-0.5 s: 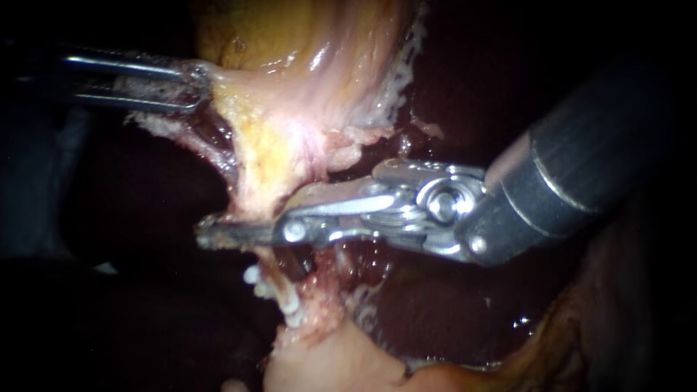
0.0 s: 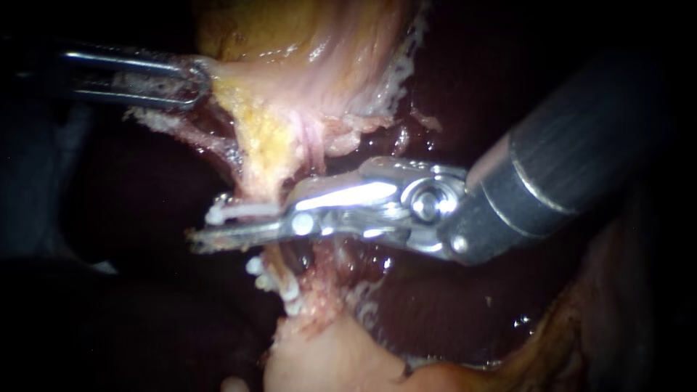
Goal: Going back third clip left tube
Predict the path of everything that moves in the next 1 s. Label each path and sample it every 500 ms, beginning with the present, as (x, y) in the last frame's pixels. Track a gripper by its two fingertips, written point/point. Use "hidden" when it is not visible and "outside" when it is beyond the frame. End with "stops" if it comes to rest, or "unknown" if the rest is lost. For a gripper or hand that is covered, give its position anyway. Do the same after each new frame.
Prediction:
white plastic surgical clip: (245, 212) (252, 199) (252, 199)
right gripper: (194, 247)/(191, 234) (280, 236)/(294, 184) (387, 272)/(383, 197)

